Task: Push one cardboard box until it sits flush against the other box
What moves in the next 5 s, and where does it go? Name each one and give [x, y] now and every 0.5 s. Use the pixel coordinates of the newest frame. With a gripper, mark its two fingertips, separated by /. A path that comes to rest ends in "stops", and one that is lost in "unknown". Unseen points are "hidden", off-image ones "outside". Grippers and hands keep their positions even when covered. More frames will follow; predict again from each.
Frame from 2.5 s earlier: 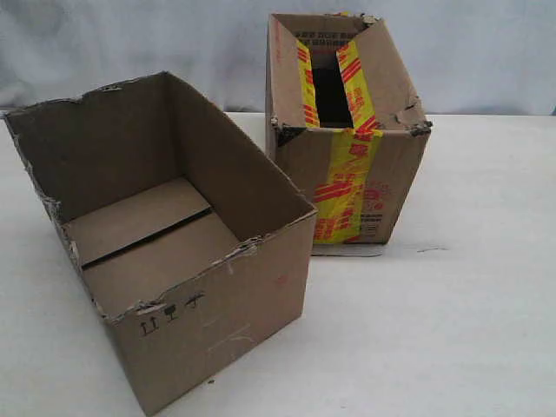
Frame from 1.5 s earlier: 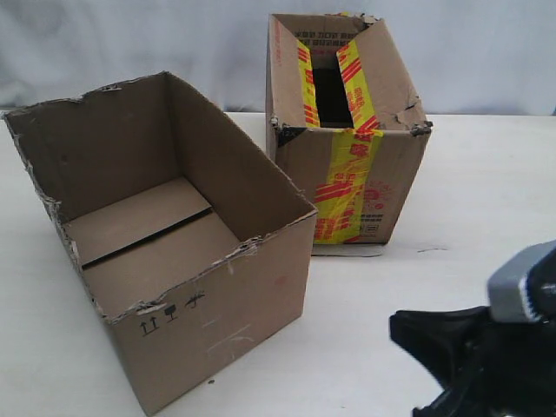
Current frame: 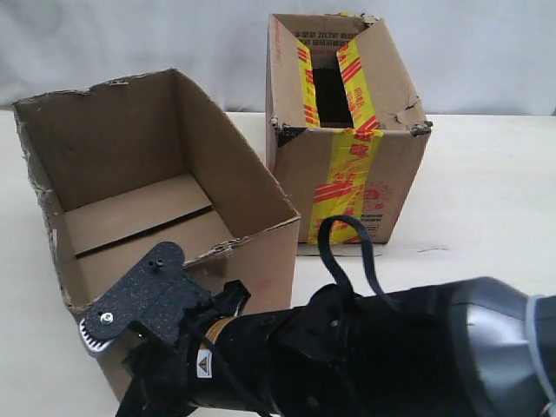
open plain cardboard box: [160, 224] [155, 213] [151, 201] [149, 196] [149, 196] [149, 196] [173, 186] [178, 182] stops
robot's right gripper: [132, 366]/[132, 366] [118, 338]/[118, 338] [149, 290]/[149, 290] [18, 299]/[18, 299] outside [14, 124]/[14, 124] [70, 101]/[70, 101] [83, 64]/[83, 64] outside [54, 307]/[54, 307] [108, 302]/[108, 302]

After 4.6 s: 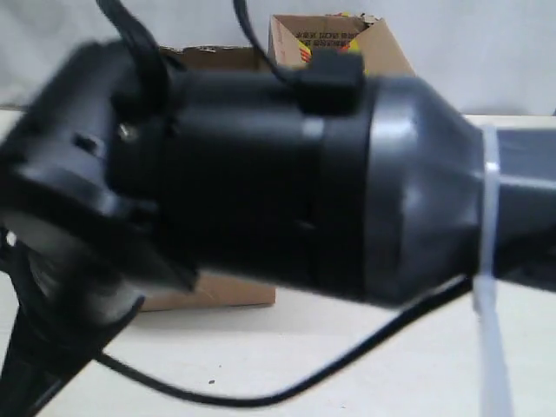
open plain cardboard box: [181, 181] [181, 181] [187, 164] [194, 148] [195, 140] stops
robot's right gripper: [75, 325]/[75, 325] [103, 292]/[103, 292] [129, 242]/[129, 242] [152, 215]/[152, 215] [167, 194]/[167, 194] [213, 109]/[213, 109] [462, 166]/[462, 166] [497, 341]/[497, 341] [547, 288]/[547, 288] outside outside

